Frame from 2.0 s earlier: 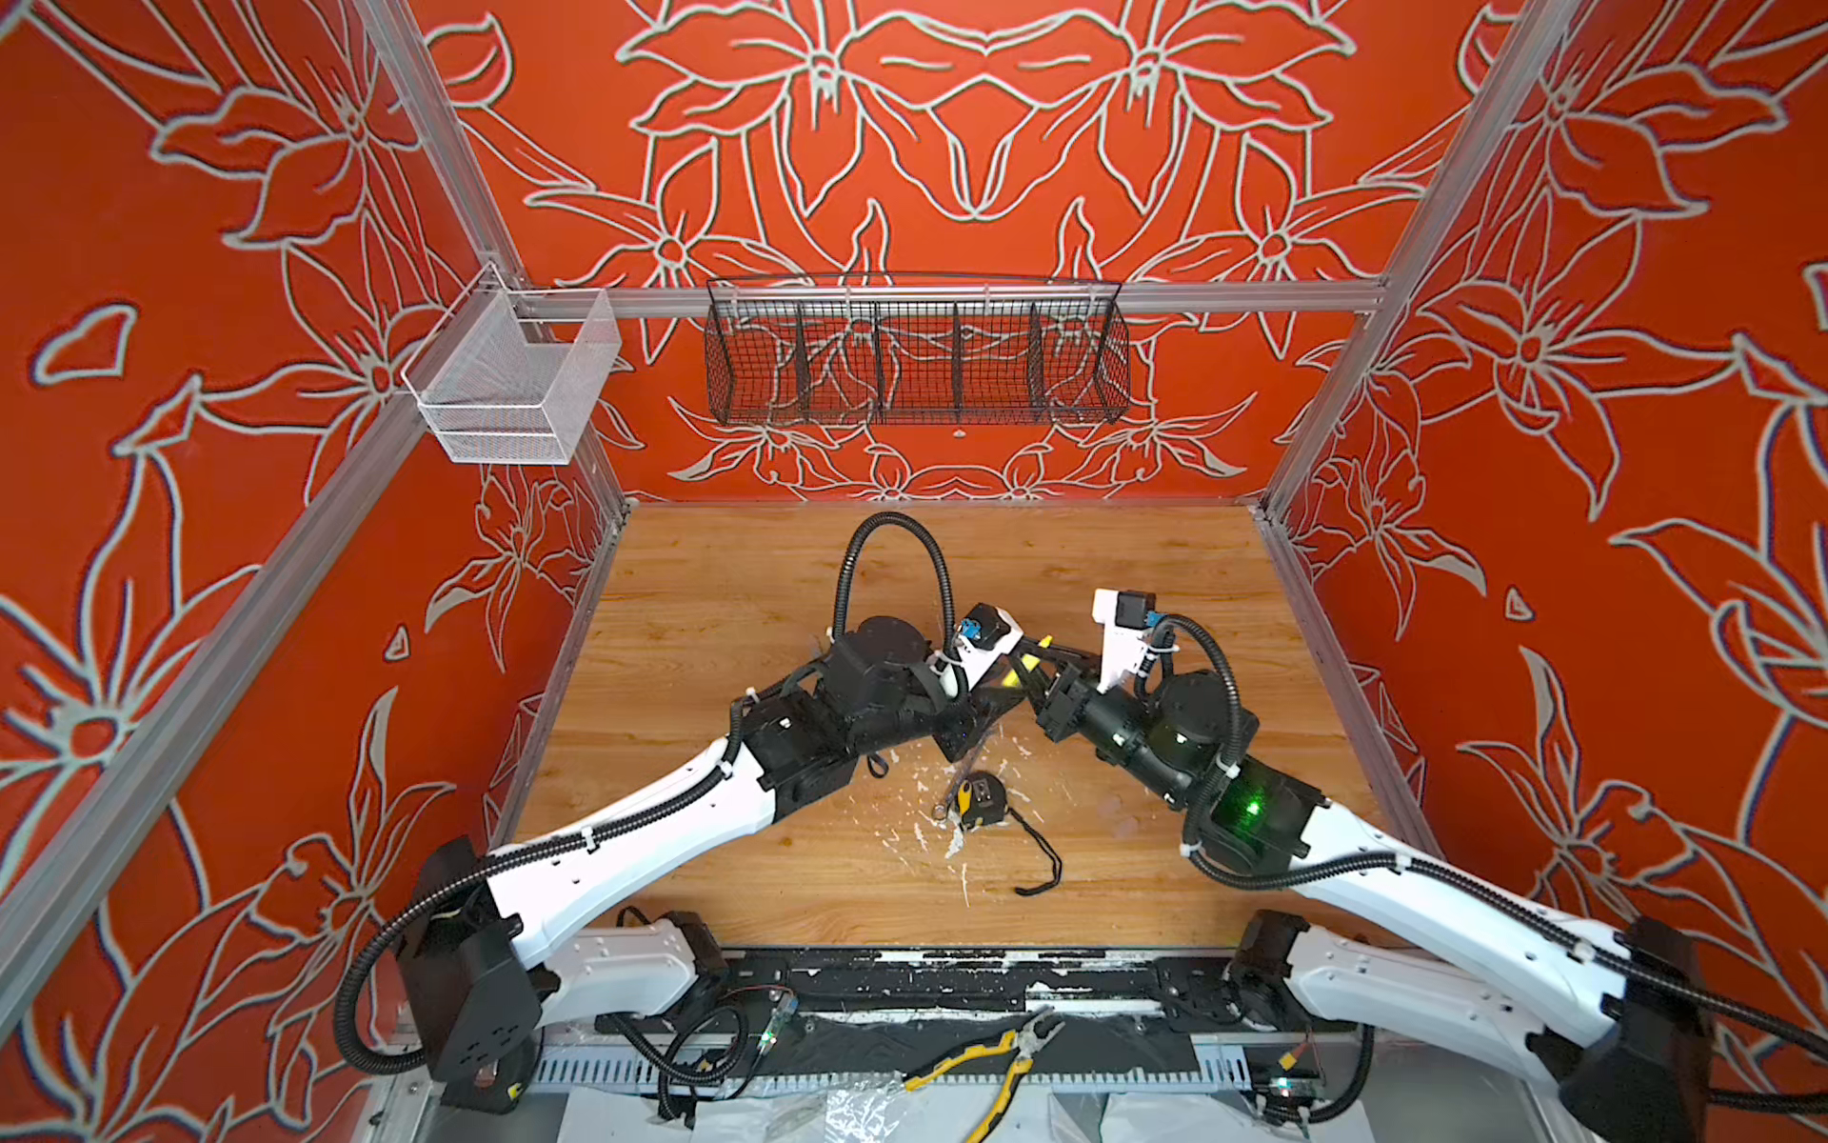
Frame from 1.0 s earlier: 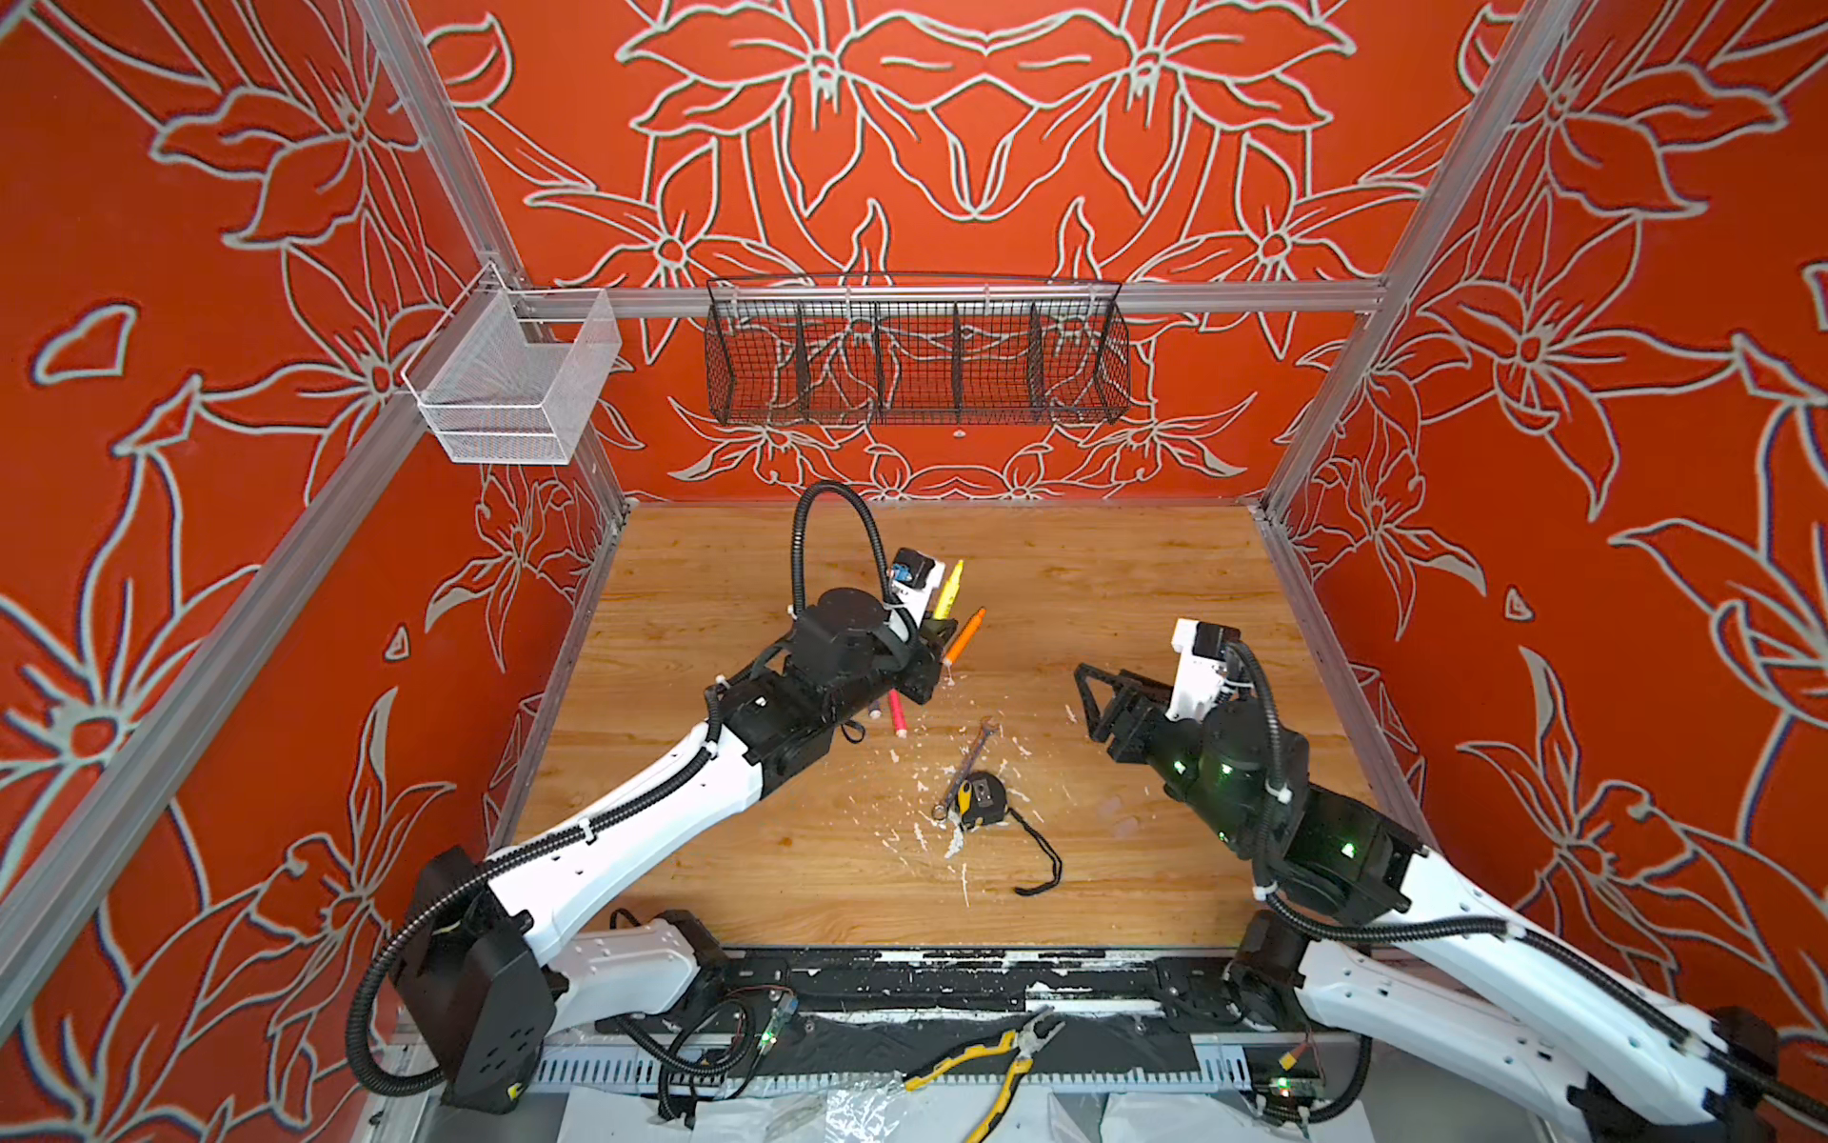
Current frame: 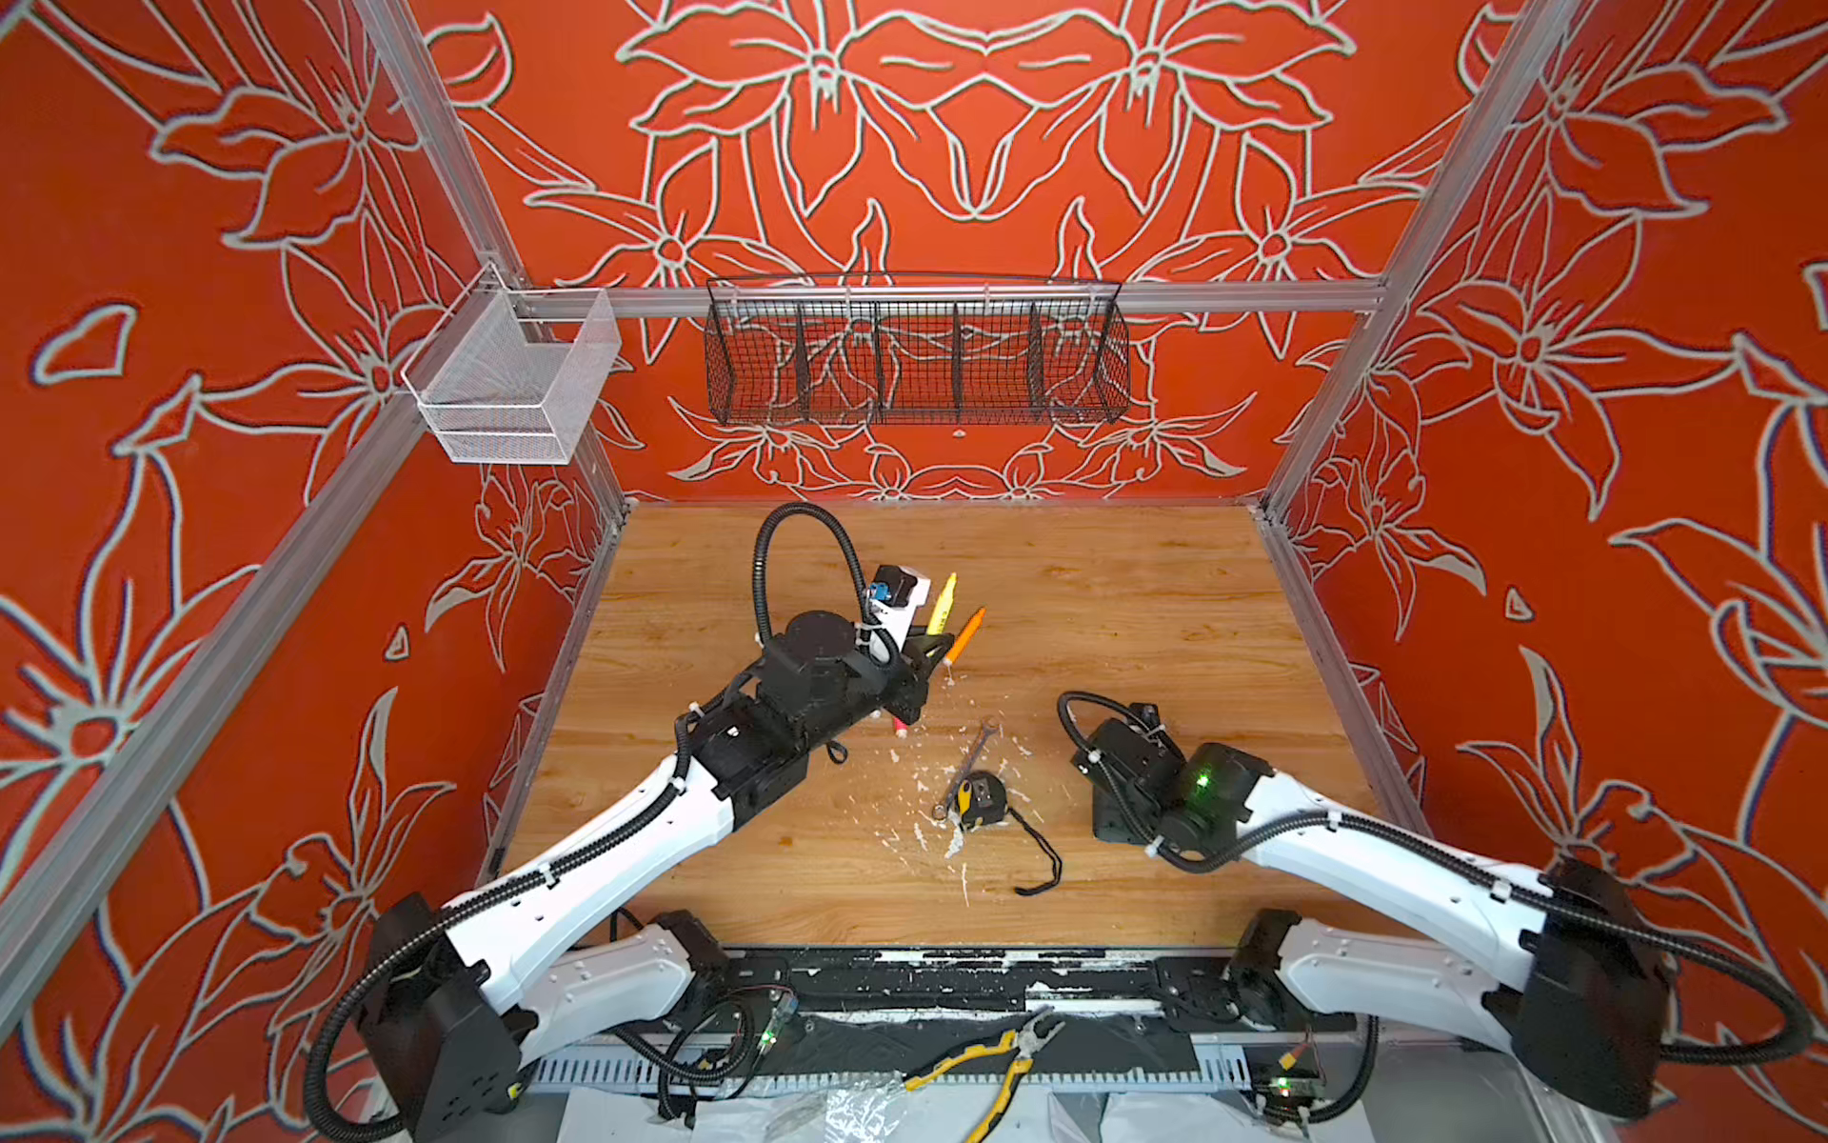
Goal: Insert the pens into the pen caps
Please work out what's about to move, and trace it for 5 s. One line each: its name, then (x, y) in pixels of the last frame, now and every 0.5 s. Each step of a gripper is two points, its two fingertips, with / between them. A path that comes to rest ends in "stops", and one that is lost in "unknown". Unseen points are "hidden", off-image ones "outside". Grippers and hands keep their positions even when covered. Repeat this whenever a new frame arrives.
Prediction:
yellow pen: (940, 612) (940, 613) (940, 614) (940, 614) (940, 614) (940, 614) (940, 614) (940, 614) (959, 634) (978, 653) (995, 669)
robot's left gripper: (943, 634)/(949, 639) (946, 634)/(952, 639) (945, 636)/(951, 641) (945, 637)/(951, 642) (945, 637)/(951, 641) (946, 638)/(953, 642) (947, 638)/(954, 643) (947, 638)/(953, 642) (951, 641)/(957, 646) (973, 664)/(978, 670) (1003, 691)/(1008, 698)
robot's right gripper: (1103, 808)/(1153, 814) (1101, 822)/(1149, 831) (1106, 824)/(1150, 832) (1127, 829)/(1161, 835) (1132, 828)/(1159, 833) (1133, 823)/(1154, 827) (1132, 821)/(1153, 825) (1134, 820)/(1148, 822) (1131, 775)/(1144, 778) (1101, 662)/(1110, 667) (1078, 587)/(1083, 590)

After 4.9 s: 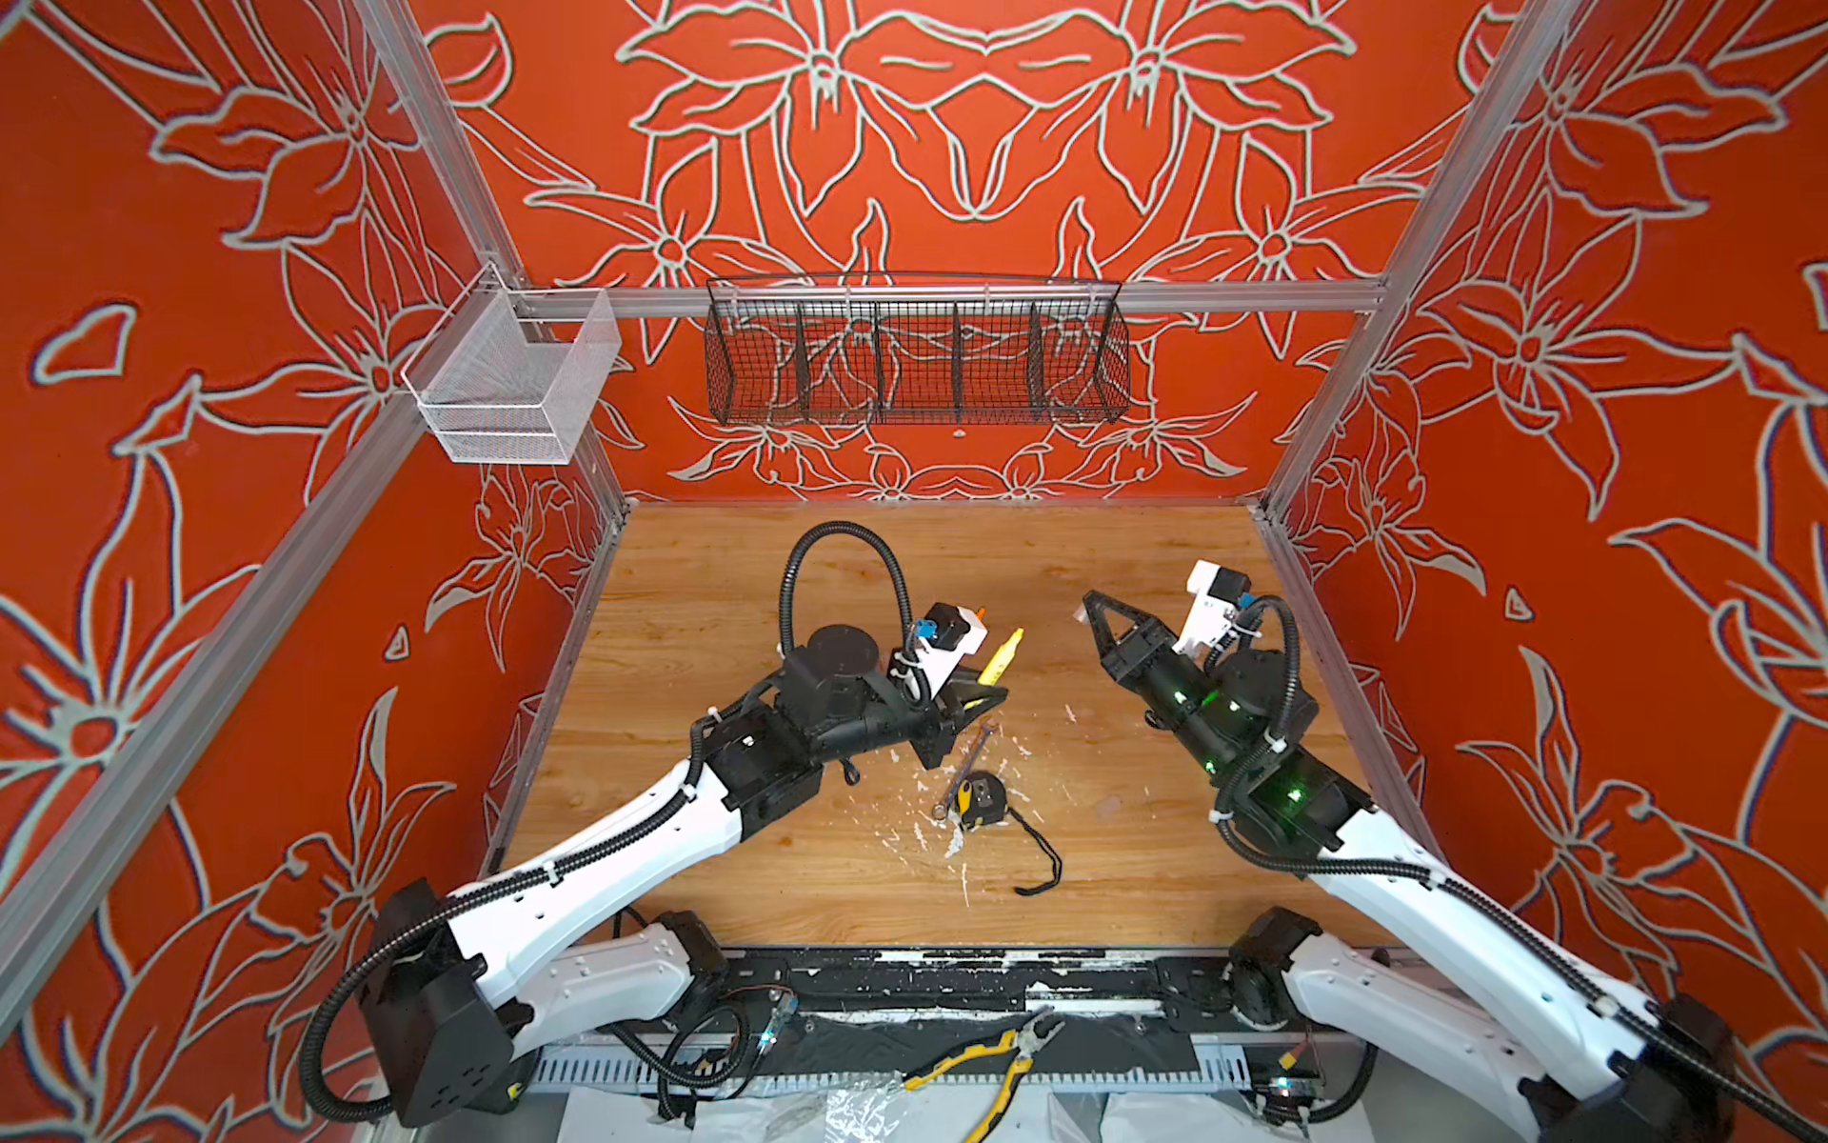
yellow pen: (994, 669) (1000, 672) (997, 666) (994, 666) (994, 666) (999, 659) (1004, 670) (1009, 682) (1011, 689) (1029, 666) (1036, 644)
translucent yellowish pen cap: (1083, 609) (1020, 614) (1028, 612) (1021, 621) (1015, 625) (1021, 619) (1027, 634) (1033, 651) (1037, 657) (1055, 637) (1062, 615)
robot's left gripper: (998, 686)/(1003, 692) (1002, 688)/(1007, 695) (999, 682)/(1004, 689) (997, 679)/(1003, 686) (999, 678)/(1004, 684) (1005, 675)/(1010, 681) (1009, 682)/(1014, 689) (1015, 698)/(1019, 706) (1015, 700)/(1019, 708) (1029, 669)/(1034, 675) (1033, 647)/(1038, 654)
robot's right gripper: (1087, 596)/(1091, 600) (1025, 597)/(1030, 596) (1034, 596)/(1039, 594) (1027, 608)/(1032, 607) (1015, 618)/(1020, 616) (1004, 650)/(1023, 642) (1043, 639)/(1065, 630) (1032, 626)/(1050, 621) (1026, 622)/(1032, 620) (1043, 597)/(1049, 596) (1051, 585)/(1057, 584)

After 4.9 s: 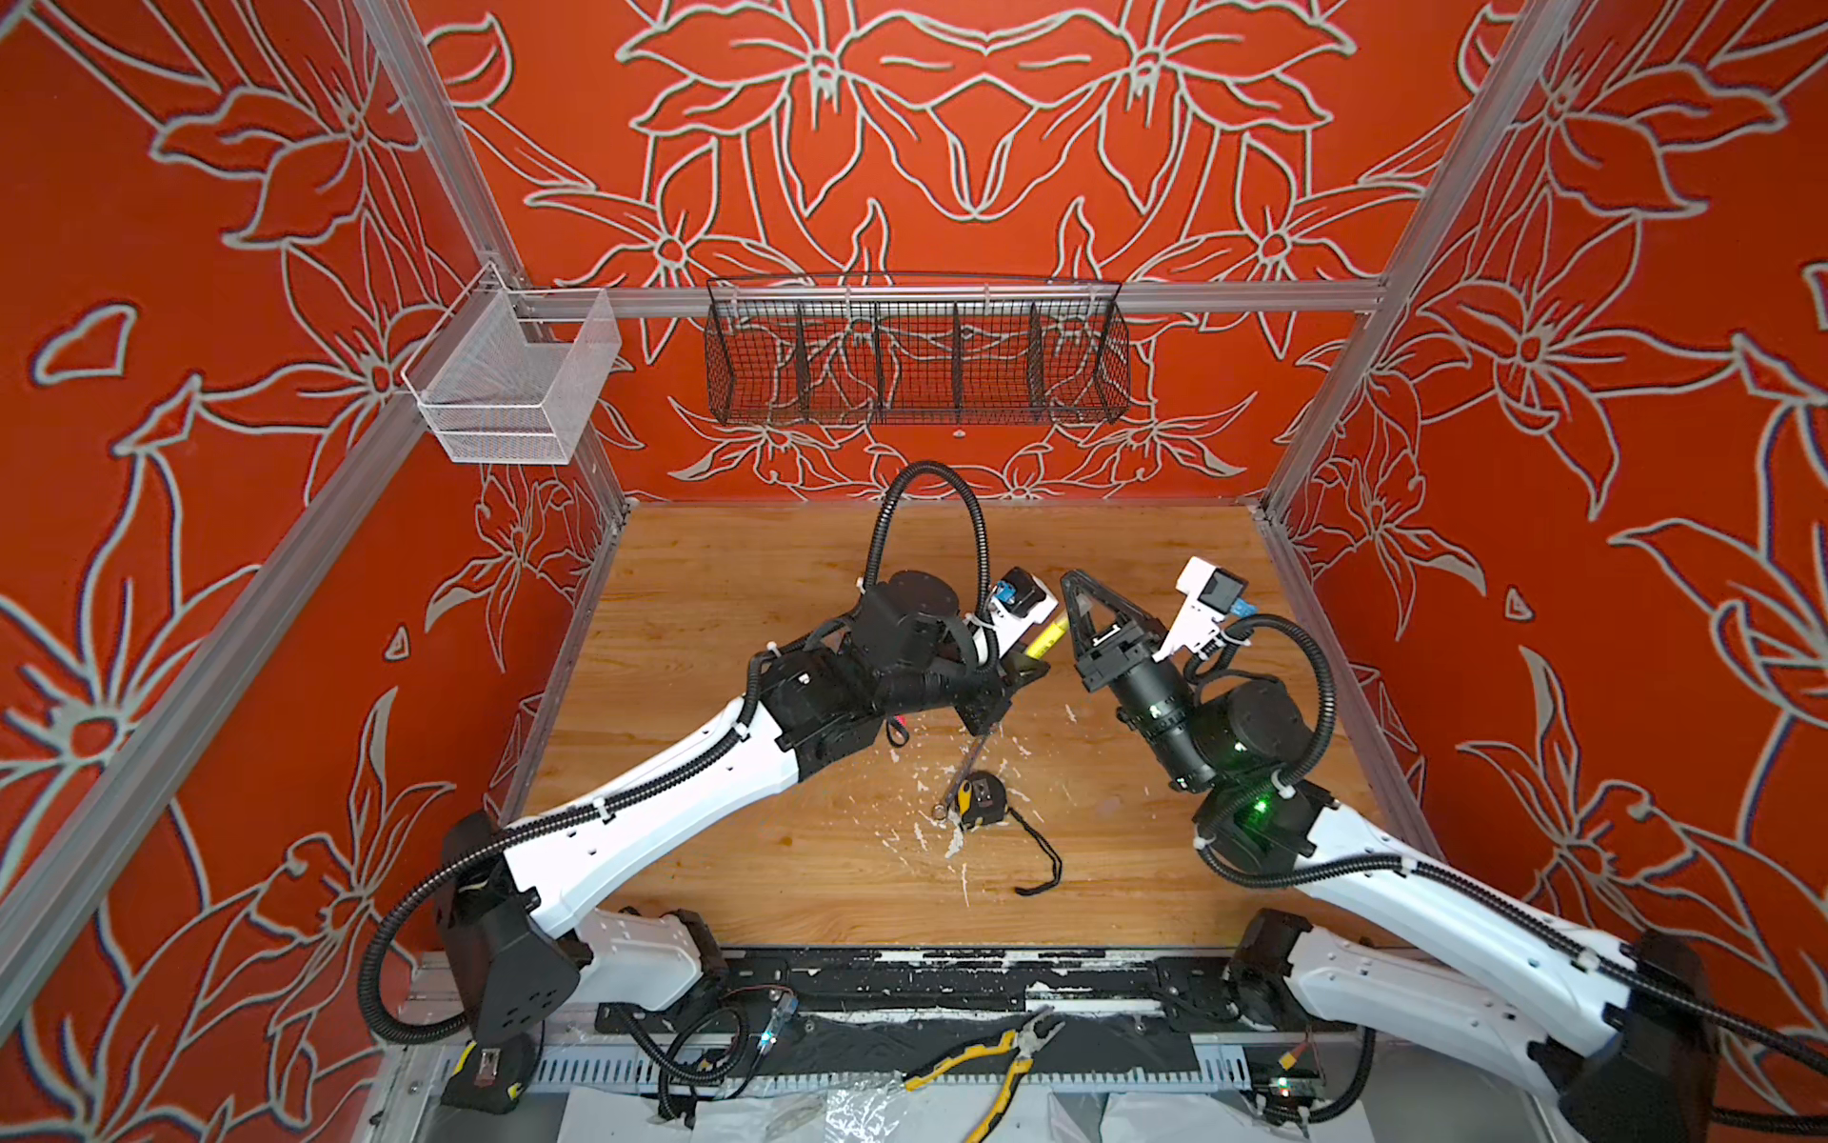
yellow pen: (1040, 649) (1023, 624) (960, 638) hidden hidden hidden hidden (925, 714) stops
translucent yellowish pen cap: (1065, 620) (1049, 596) (972, 613) hidden hidden hidden hidden (925, 680) stops
robot's left gripper: (1035, 650)/(1041, 657) (1022, 644)/(1027, 652) (941, 646)/(948, 650) (921, 693)/(928, 693) (915, 704)/(922, 703) (918, 714)/(927, 713) (914, 708)/(934, 706) (961, 590)/(989, 596) (961, 621)/(984, 630) (957, 646)/(975, 654) (961, 648)/(971, 651)
robot's right gripper: (1053, 585)/(1058, 585) (1047, 584)/(1052, 584) (1092, 640)/(1147, 637) (1145, 651)/(1232, 659) (1157, 650)/(1244, 660) (1152, 655)/(1238, 662) stops

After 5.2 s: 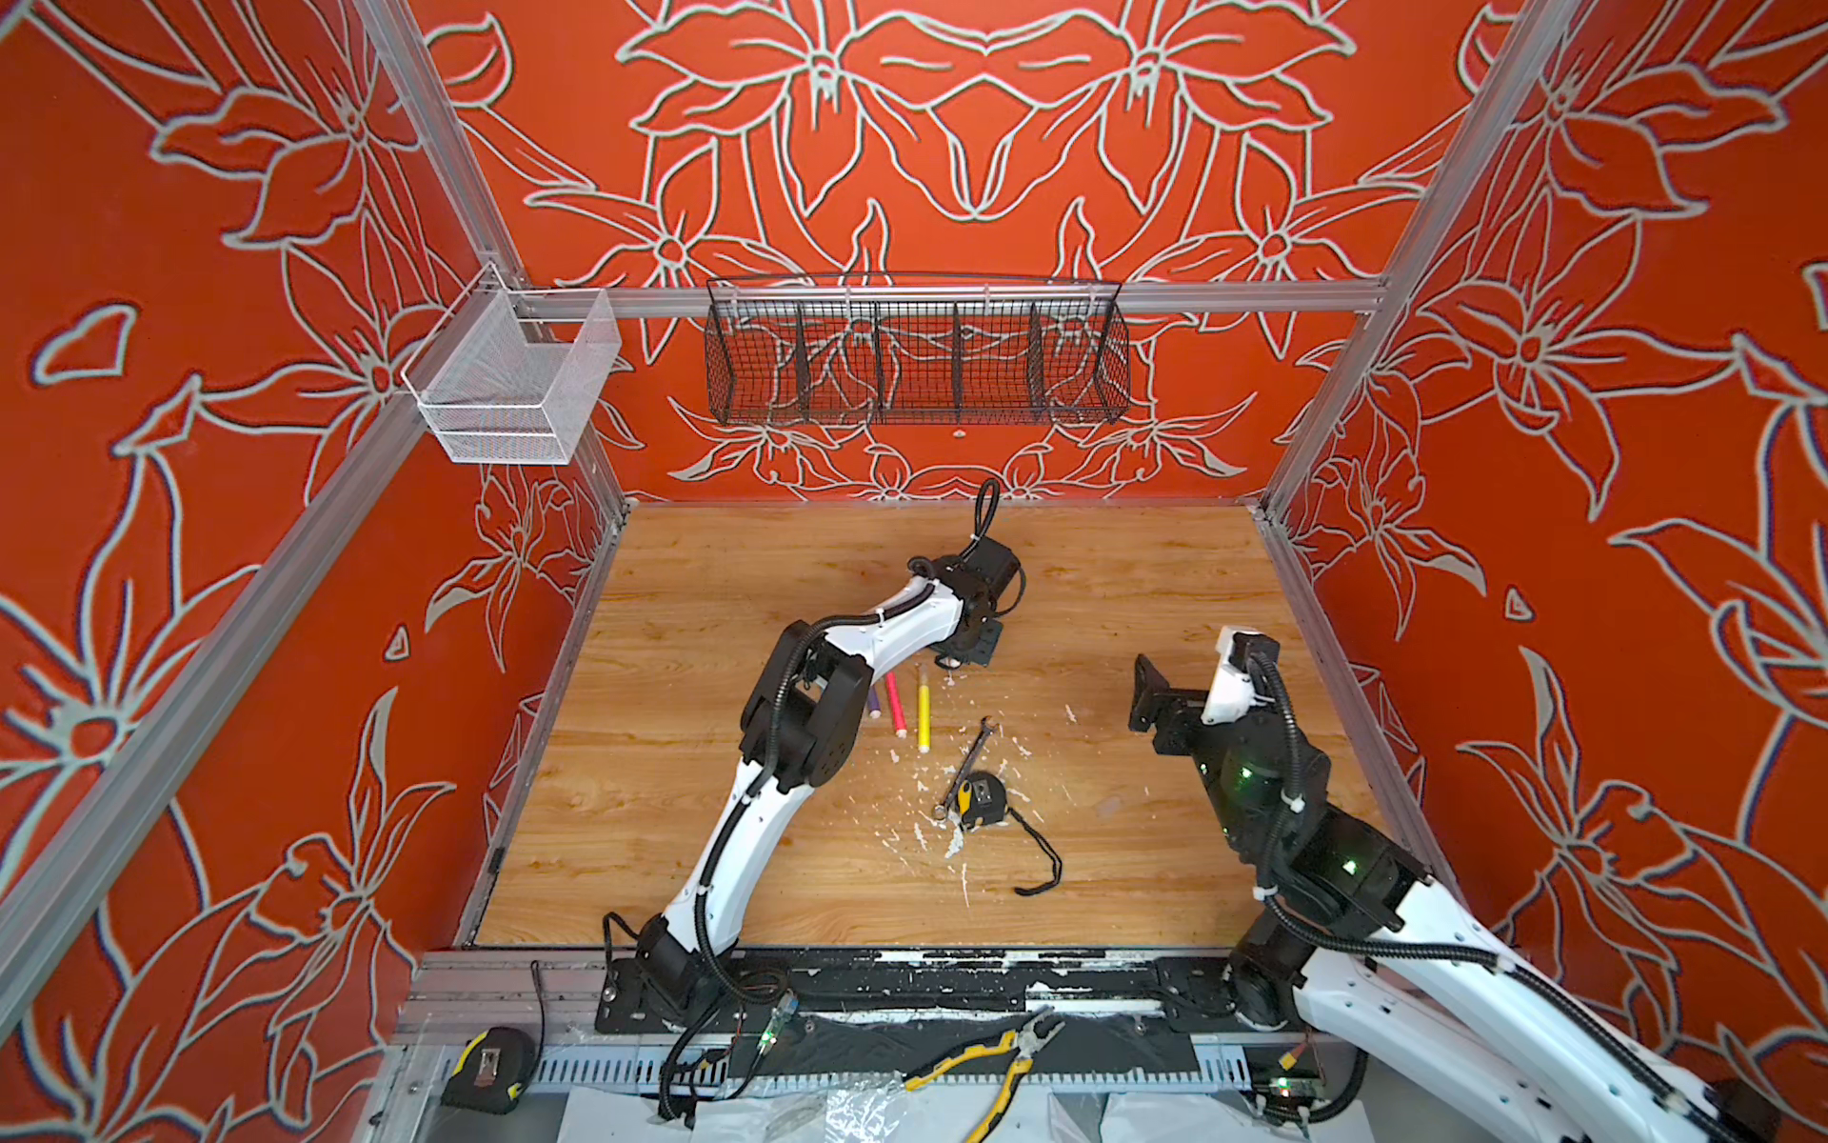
orange pen: hidden hidden (1005, 626) (1034, 654) (1047, 673) (1057, 686) (1057, 686) hidden hidden hidden hidden
robot's left gripper: (960, 646)/(963, 647) (954, 656)/(959, 658) (986, 647)/(990, 650) (1007, 672)/(1011, 677) (1026, 692)/(1030, 696) (1033, 700)/(1036, 705) (1031, 692)/(1044, 711) (1034, 698)/(1047, 717) (1036, 695)/(1049, 712) (1037, 689)/(1043, 696) (919, 625)/(925, 629)
robot's right gripper: (1139, 658)/(1220, 663) (1140, 653)/(1212, 665) (1081, 650)/(1130, 655) (1049, 645)/(1081, 650) (1043, 646)/(1062, 651) (1052, 646)/(1057, 647) (1048, 647)/(1054, 648) (1039, 648)/(1045, 650) (1026, 653)/(1032, 654) (1033, 656)/(1053, 660) (1081, 663)/(1115, 676)

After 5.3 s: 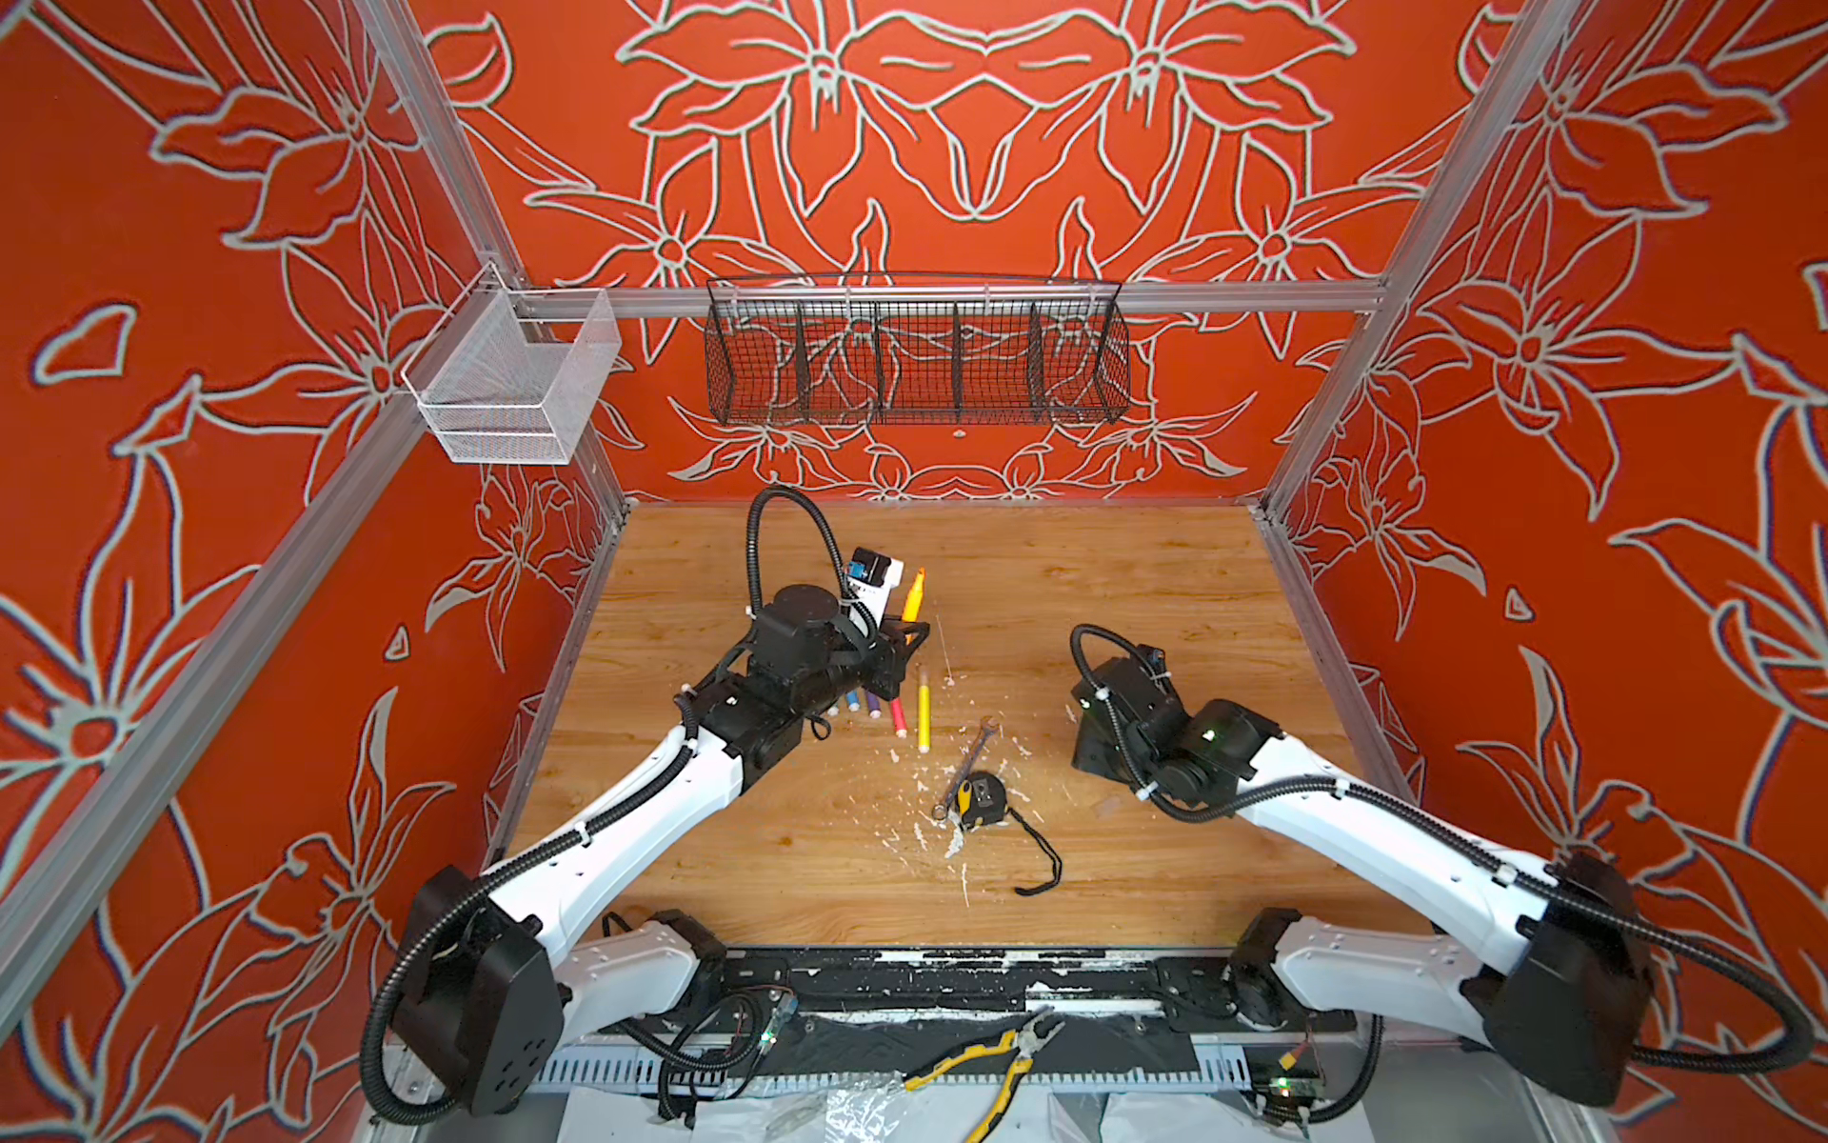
orange pen: (911, 606) (914, 612) (914, 612) (914, 612) (915, 612) (932, 618) (974, 640) (1002, 657) stops
translucent pinkish pen cap: (1108, 803) hidden hidden hidden hidden (1120, 640) (1090, 612) (1051, 581) (1032, 578) (1023, 585) (1016, 596)
robot's left gripper: (918, 625)/(924, 628) (921, 631)/(927, 635) (920, 631)/(926, 634) (920, 630)/(926, 634) (921, 632)/(927, 635) (935, 633)/(940, 636) (1011, 674)/(1016, 678) stops
robot's right gripper: (1082, 738)/(1127, 752) (1080, 796)/(1123, 812) (1079, 795)/(1112, 806) (1091, 800)/(1108, 806) (1099, 784)/(1111, 788) (1116, 687)/(1126, 692) (1083, 598)/(1089, 601) (1045, 582)/(1051, 582) (1022, 580)/(1029, 580) (1016, 585)/(1022, 585) (1012, 597)/(1019, 596)

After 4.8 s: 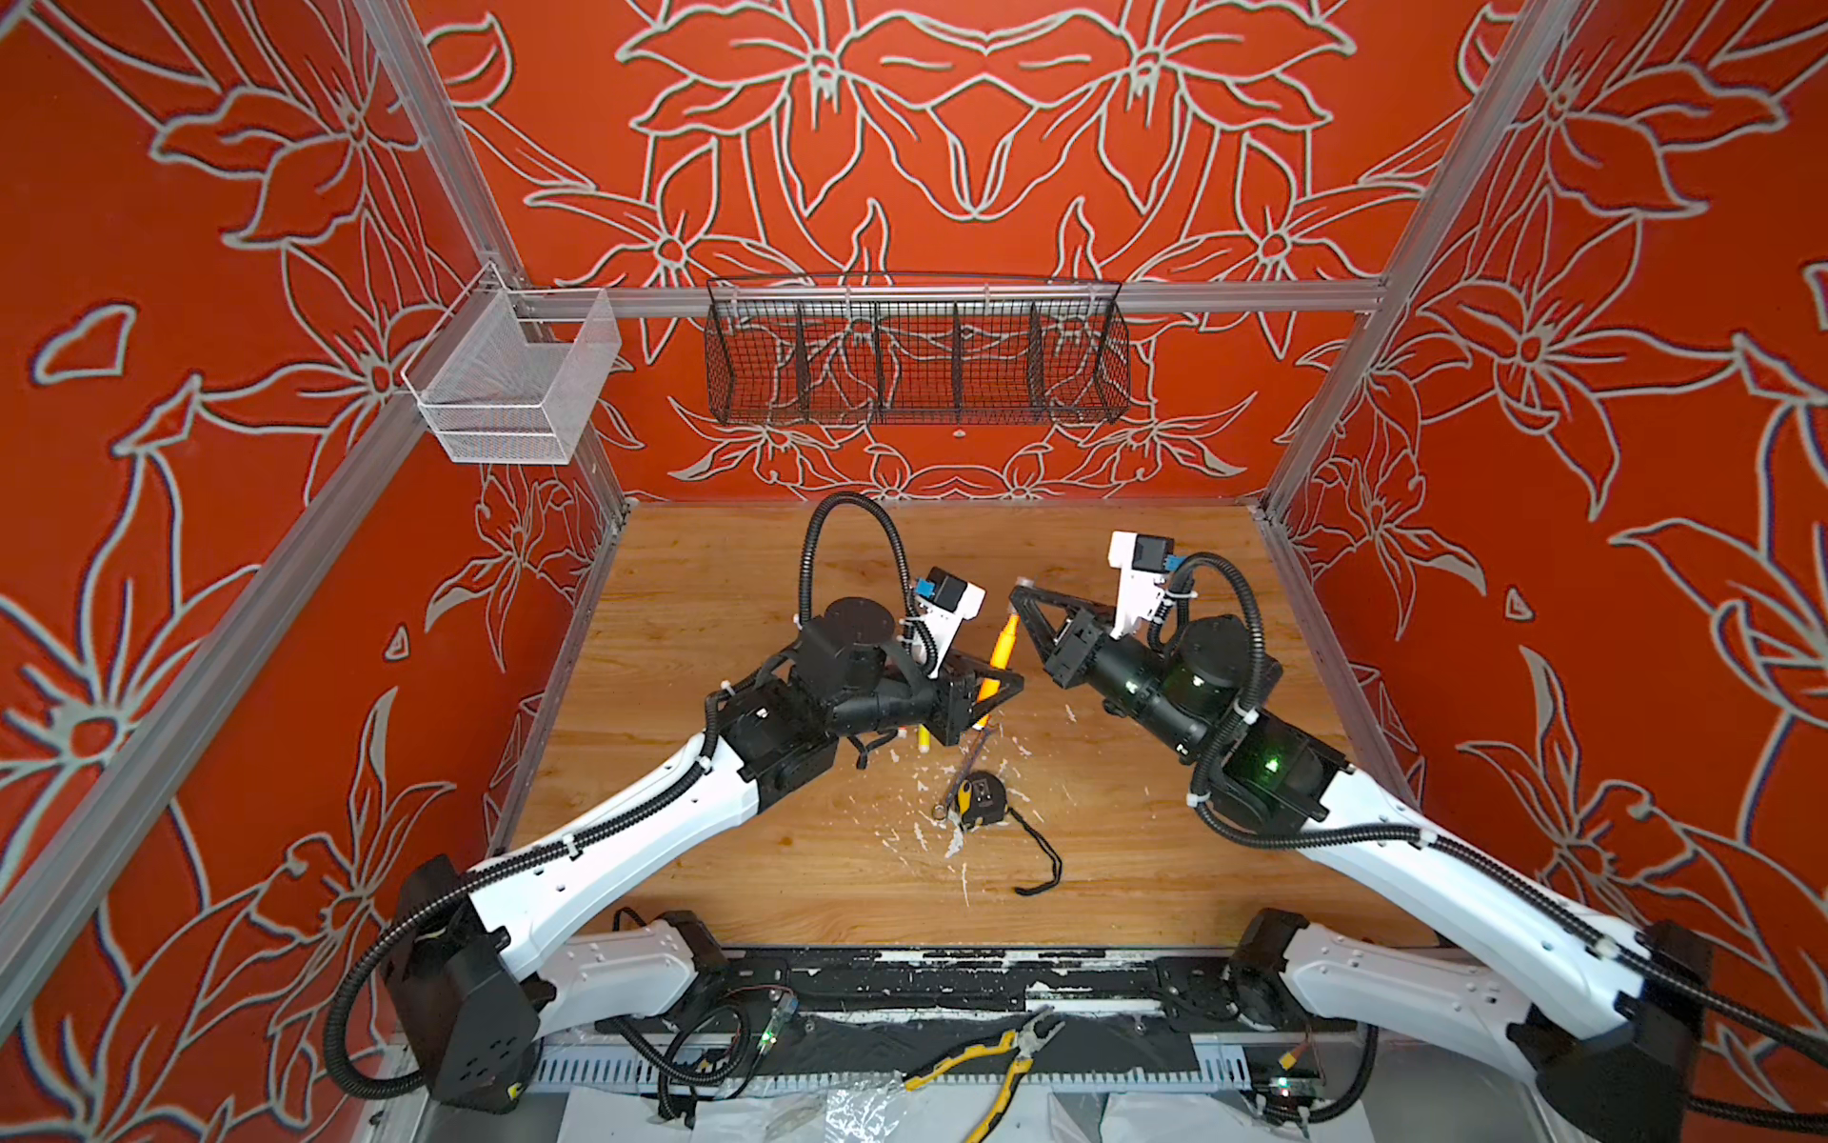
orange pen: (1000, 657) (992, 660) (986, 662) (989, 659) (996, 680) (1004, 688) (1009, 679) (1018, 663) (1027, 646) (1026, 638) (977, 617)
translucent pinkish pen cap: (1020, 592) (1011, 602) (1002, 611) (1006, 618) (1016, 644) (1024, 653) (1030, 646) (1040, 632) (1052, 615) (1052, 605) (993, 585)
robot's left gripper: (1014, 680)/(1019, 684) (1009, 679)/(1015, 682) (1001, 673)/(1006, 677) (998, 676)/(1003, 681) (1010, 698)/(1014, 705) (1014, 703)/(1018, 710) (1010, 700)/(1015, 707) (1020, 668)/(1025, 675) (1024, 648)/(1030, 655) (1020, 642)/(1025, 649) (965, 593)/(971, 597)
robot's right gripper: (1012, 594)/(1019, 594) (1003, 613)/(1009, 613) (986, 630)/(999, 630) (1036, 630)/(1057, 627) (1007, 621)/(1027, 616) (1012, 619)/(1018, 617) (1013, 624)/(1020, 622) (1032, 599)/(1038, 599) (1044, 585)/(1050, 585) (1043, 581)/(1047, 580) (1049, 663)/(1081, 662)

